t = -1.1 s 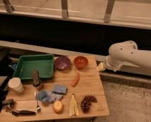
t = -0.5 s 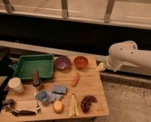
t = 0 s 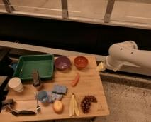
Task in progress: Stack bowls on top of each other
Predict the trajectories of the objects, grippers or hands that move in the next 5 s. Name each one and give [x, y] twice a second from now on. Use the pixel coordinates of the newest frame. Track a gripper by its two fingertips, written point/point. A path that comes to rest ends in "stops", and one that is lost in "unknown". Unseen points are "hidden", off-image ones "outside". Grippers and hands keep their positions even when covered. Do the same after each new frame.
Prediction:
robot's right gripper: [98, 70]/[115, 70] [98, 70]/[115, 70] [98, 70]/[115, 69] [92, 65]/[109, 63] [87, 57]/[103, 55] [88, 57]/[103, 55] [85, 60]/[99, 59] [84, 61]/[97, 60] [83, 63]/[95, 62] [82, 62]/[94, 62] [85, 63]/[90, 64]

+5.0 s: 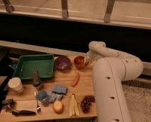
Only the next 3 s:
red bowl: [81, 63] [80, 63] [79, 60] [73, 60] [67, 61] [62, 61] [62, 60]
robot's right gripper: [85, 63]/[90, 64] [87, 62]/[88, 62] [87, 59]/[88, 60] [82, 58]/[82, 58] [73, 57]/[74, 57] [69, 58]/[70, 58] [68, 57]/[70, 56]

